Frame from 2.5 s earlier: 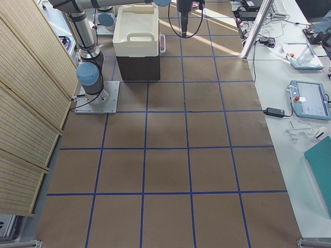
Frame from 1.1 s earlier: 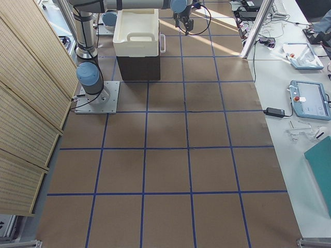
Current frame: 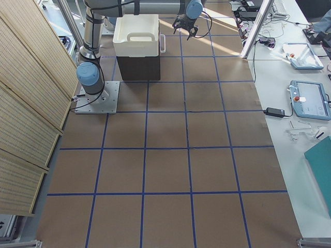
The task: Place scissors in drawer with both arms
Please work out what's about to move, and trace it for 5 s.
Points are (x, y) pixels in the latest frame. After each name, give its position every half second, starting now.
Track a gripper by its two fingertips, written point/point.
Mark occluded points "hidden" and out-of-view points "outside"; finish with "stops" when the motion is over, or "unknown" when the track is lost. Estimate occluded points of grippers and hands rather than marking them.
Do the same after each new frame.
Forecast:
wooden drawer with white handle: (149, 45) (149, 45) (149, 45) (149, 45) (149, 45) (149, 45) (149, 45) (151, 46) (155, 46) (161, 46) (167, 46)
right gripper: (174, 34)/(188, 40) (171, 37)/(183, 43) (167, 40)/(179, 46) (163, 41)/(173, 47) (162, 42)/(172, 48) (162, 43)/(171, 49) (162, 45)/(170, 50) (164, 46)/(172, 50) (169, 46)/(176, 50) (175, 47)/(183, 49) (181, 47)/(189, 49)

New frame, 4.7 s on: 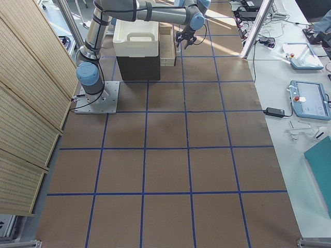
wooden drawer with white handle: (163, 46) (168, 46) (172, 47) stops
scissors with orange-grey handles: hidden hidden hidden hidden hidden hidden hidden hidden hidden (177, 22) (173, 28)
right gripper: (177, 47)/(185, 49) (183, 48)/(191, 49) (187, 48)/(195, 49) (188, 45)/(197, 46) (188, 41)/(200, 41) (188, 37)/(203, 37) (185, 32)/(200, 34) (182, 27)/(194, 33) outside outside outside

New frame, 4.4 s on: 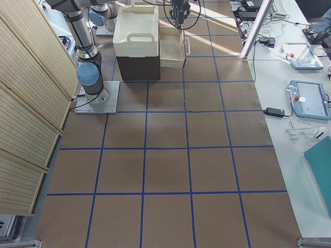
scissors with orange-grey handles: (177, 21) (174, 26) (172, 31) (171, 33) (171, 35) (171, 38) (171, 41) stops
left gripper: (176, 22)/(179, 22) (172, 27)/(176, 27) (170, 31)/(174, 31) (170, 32)/(174, 33) (169, 34)/(173, 35) (168, 35)/(174, 36) (168, 34)/(177, 34) (167, 34)/(179, 34) outside outside outside

